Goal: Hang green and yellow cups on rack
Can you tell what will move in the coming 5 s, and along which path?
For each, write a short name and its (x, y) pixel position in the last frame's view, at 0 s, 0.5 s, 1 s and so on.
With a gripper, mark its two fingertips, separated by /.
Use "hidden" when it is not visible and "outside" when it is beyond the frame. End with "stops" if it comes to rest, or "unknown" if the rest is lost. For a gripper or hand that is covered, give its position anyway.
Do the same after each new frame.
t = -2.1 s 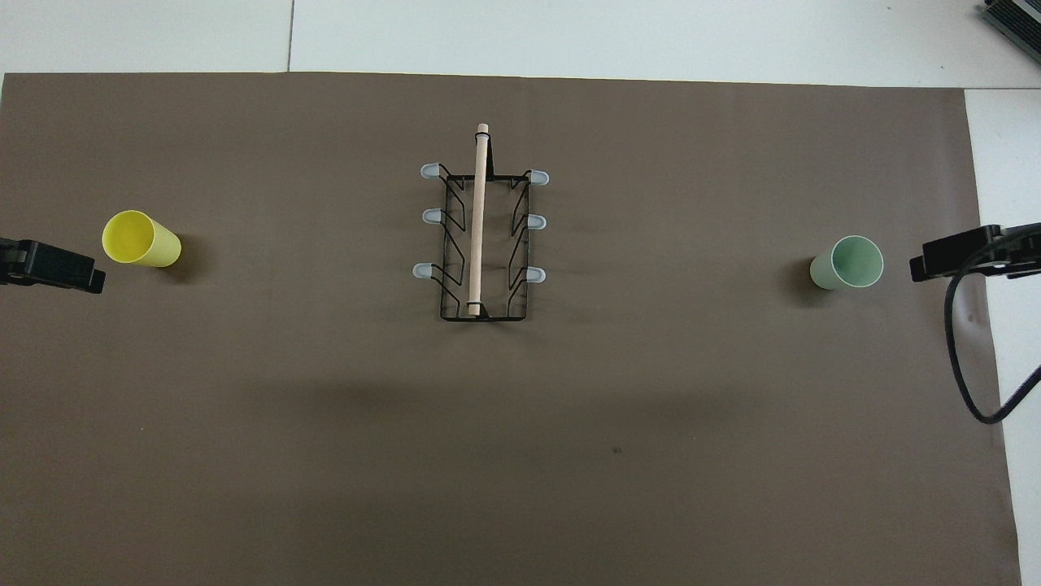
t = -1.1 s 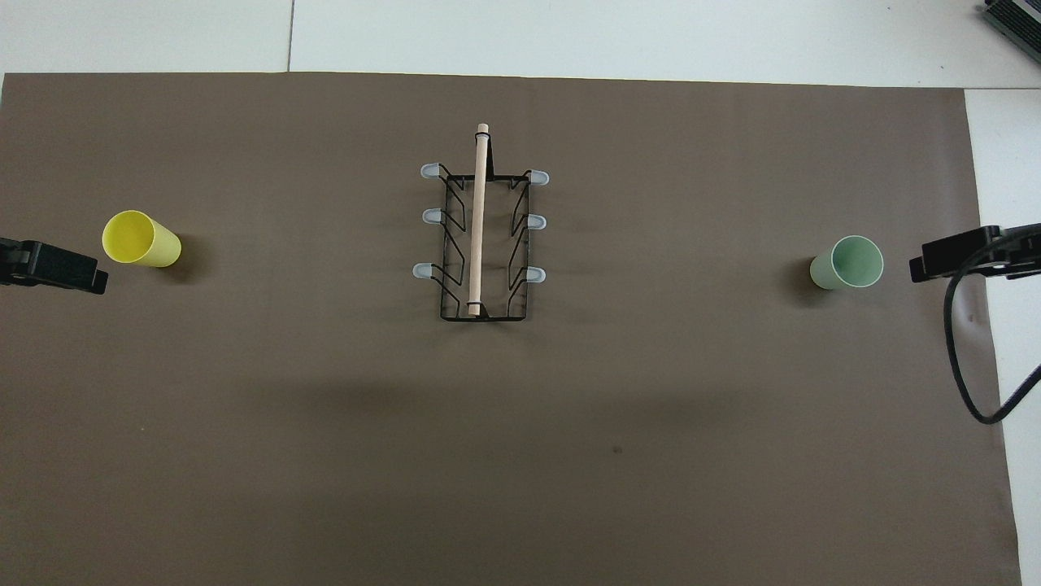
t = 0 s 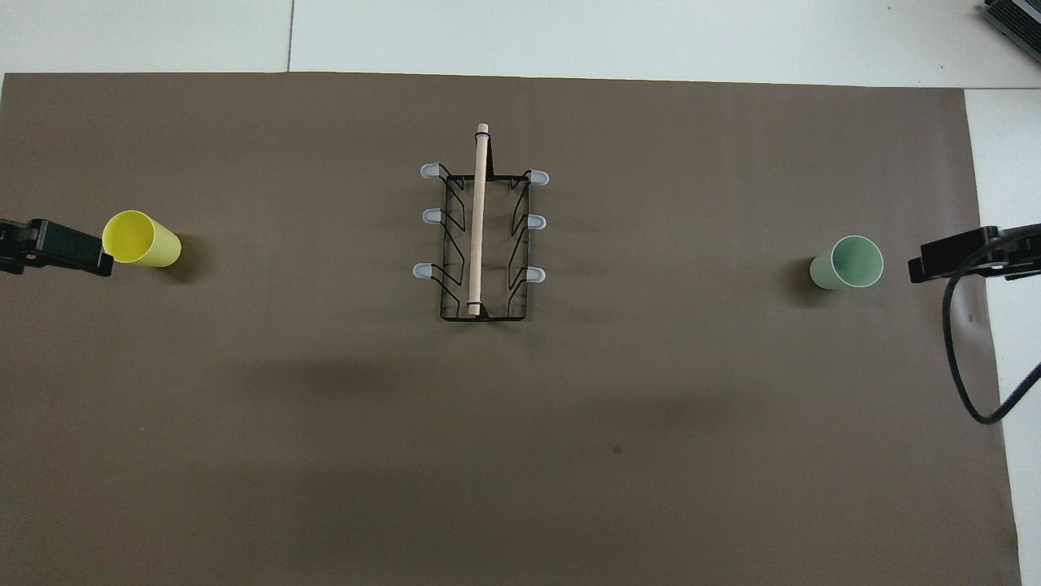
robot's left gripper: (112, 266)/(32, 266) (115, 233)/(38, 246) (101, 223)/(38, 261) (93, 190)/(52, 247) (81, 192)/(61, 252) (66, 195)/(64, 256) (107, 212)/(110, 268) (111, 213)/(122, 266) (139, 231)/(152, 282) (146, 229)/(166, 277) (154, 217)/(177, 265)
robot's right gripper: (1007, 269)/(919, 271) (1006, 271)/(918, 273) (930, 252)/(849, 259) (900, 240)/(824, 256) (889, 229)/(826, 270) (894, 236)/(841, 286) (895, 230)/(862, 292) (876, 222)/(857, 286) (831, 216)/(828, 277) (816, 220)/(819, 278) (809, 234)/(812, 291)

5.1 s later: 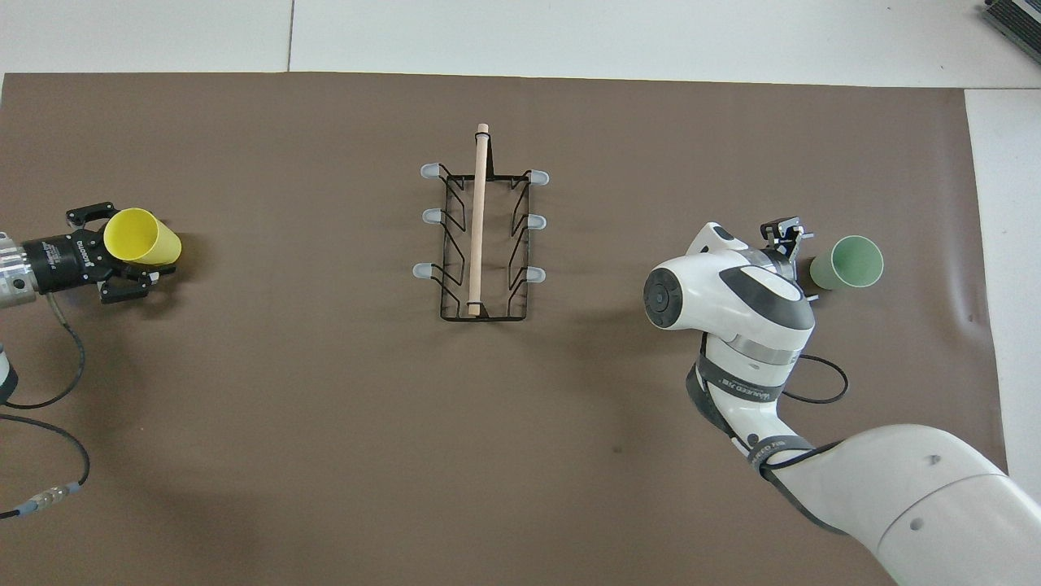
yellow cup: (143, 238) (137, 230) (116, 201) (91, 176) (84, 162) (115, 167) (185, 184) (275, 217) (330, 235) (356, 228) (367, 221)
green cup: (847, 264) (847, 264) (847, 264) (847, 264) (853, 265) (856, 268) (857, 268) (855, 263) hidden (737, 252) (715, 243)
robot's left gripper: (155, 218)/(177, 264) (155, 217)/(173, 251) (130, 186)/(151, 222) (107, 157)/(128, 198) (98, 141)/(114, 189) (117, 135)/(124, 188) (193, 142)/(187, 192) (297, 182)/(283, 224) (344, 201)/(310, 230) (375, 197)/(331, 215) (390, 195)/(345, 212)
robot's right gripper: (808, 235)/(812, 291) (811, 239)/(820, 293) (823, 238)/(836, 292) (833, 241)/(849, 293) (837, 242)/(856, 293) (841, 248)/(855, 285) (840, 247)/(854, 283) (834, 236)/(842, 275) (813, 236)/(809, 279) (750, 233)/(734, 277) (716, 222)/(695, 266)

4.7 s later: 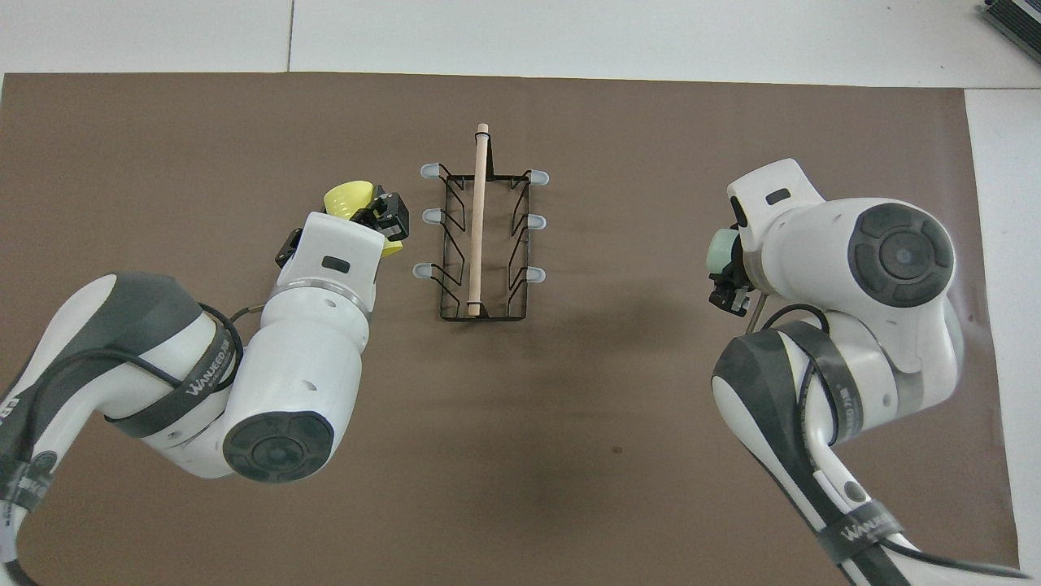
yellow cup: (363, 221) (371, 221) (380, 231) (388, 245) (409, 261) (416, 266) (433, 272) stops
green cup: (737, 252) (698, 235) (662, 209) (632, 185) (610, 195) (567, 224) (549, 233) (524, 245) (516, 249) (516, 253) (520, 257)
robot's left gripper: (382, 193)/(337, 211) (392, 195)/(347, 214) (398, 200)/(357, 225) (399, 214)/(359, 239) (423, 231)/(385, 256) (430, 234)/(391, 260) (442, 239)/(391, 273) (412, 215)/(357, 248) (365, 189)/(305, 218) (317, 163)/(248, 183) (227, 161)/(149, 167)
robot's right gripper: (737, 230)/(718, 273) (694, 213)/(672, 257) (657, 186)/(633, 231) (623, 156)/(595, 203) (603, 165)/(574, 211) (560, 192)/(531, 236) (543, 202)/(514, 244) (519, 214)/(490, 255) (507, 218)/(481, 258) (507, 223)/(482, 262) (510, 228)/(485, 266)

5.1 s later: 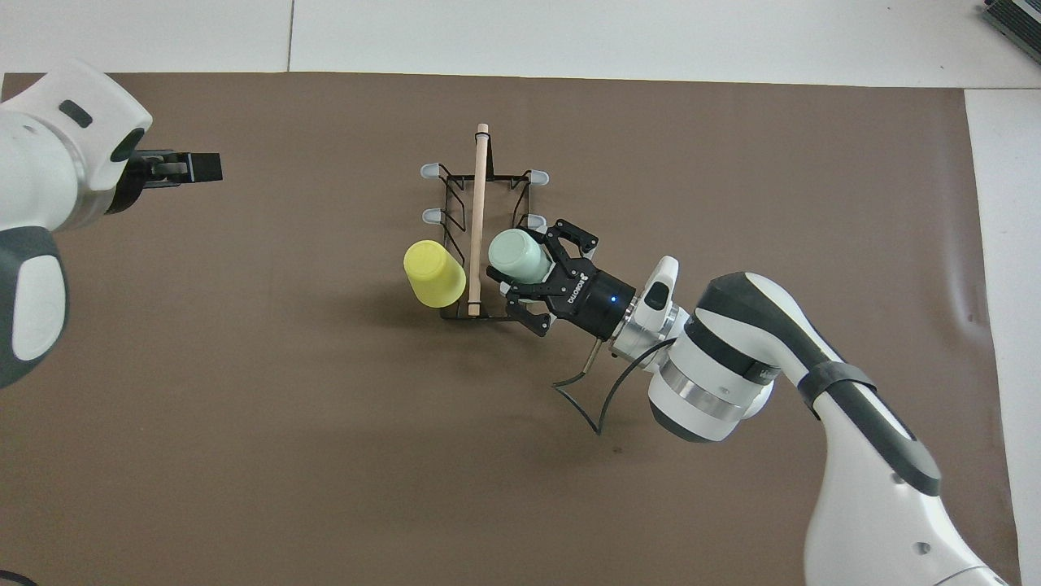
green cup: (520, 257) (528, 271) stops
robot's left gripper: (211, 169)/(132, 172) (165, 213)/(84, 208) (135, 251)/(52, 247) (122, 273)/(40, 267) (119, 274)/(33, 268) stops
robot's right gripper: (513, 229)/(488, 267) (526, 226)/(492, 279) (535, 228)/(499, 279) (536, 234)/(495, 278) (552, 236)/(509, 278) (545, 245)/(499, 286) (553, 246)/(505, 288) (579, 235)/(530, 279) (595, 226)/(544, 273) (641, 193)/(588, 246) (734, 150)/(689, 209)

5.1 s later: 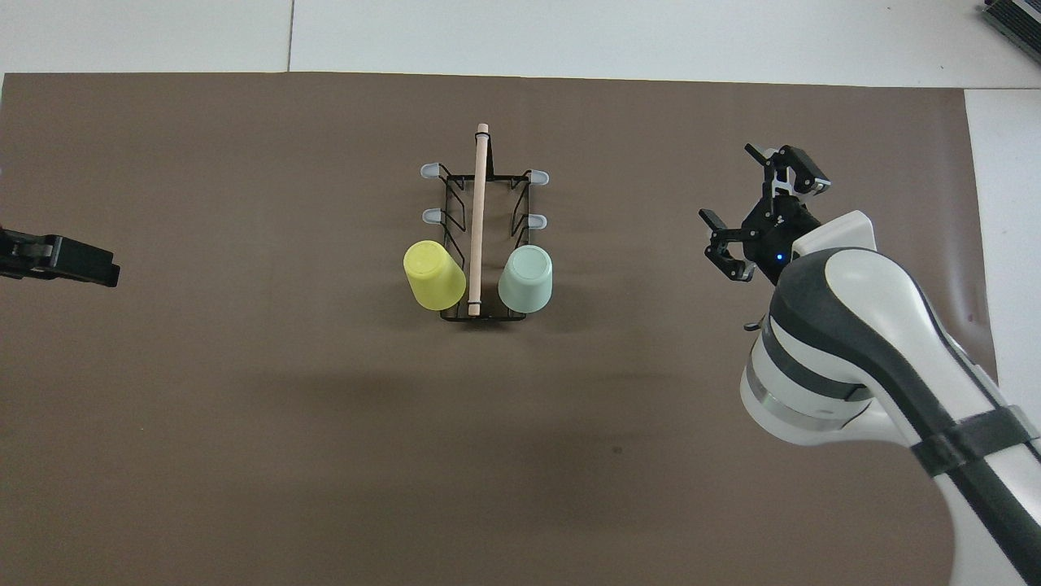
robot's right gripper: (748, 150)/(706, 209) (782, 157)/(744, 215) (784, 157)/(746, 216) (804, 139)/(773, 200) (803, 129)/(794, 190) (776, 151)/(767, 217) (804, 184)/(774, 250) (838, 230)/(790, 277) (888, 270)/(827, 299) (934, 287)/(864, 313) (978, 308)/(901, 333)

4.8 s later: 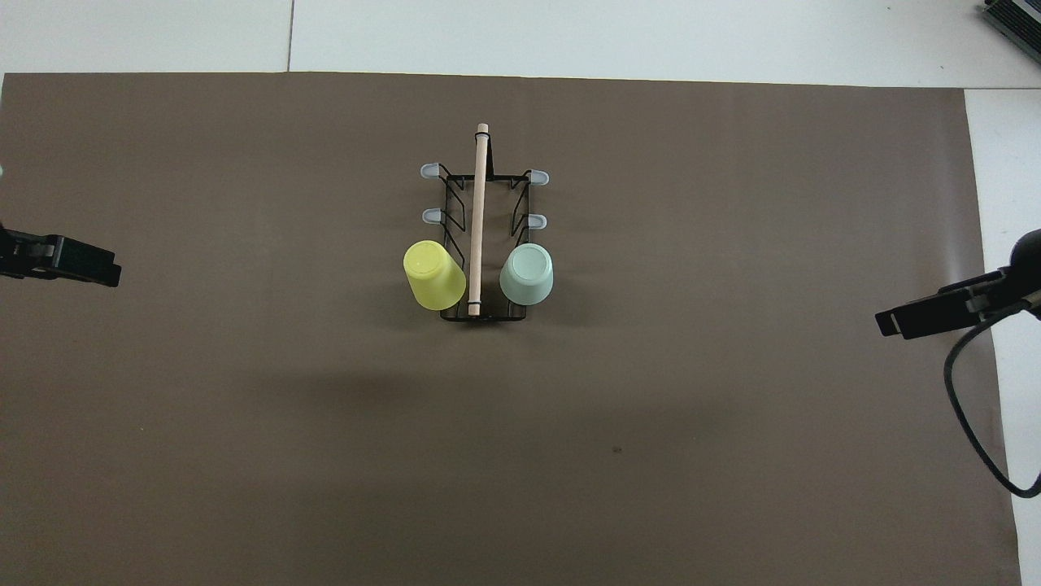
robot's right gripper: (960, 300)/(886, 324) (1000, 311)/(921, 335) (1036, 311)/(955, 332) outside/(960, 330) outside/(963, 315) outside/(961, 307) (1028, 279)/(945, 297) (1032, 273)/(948, 291) stops

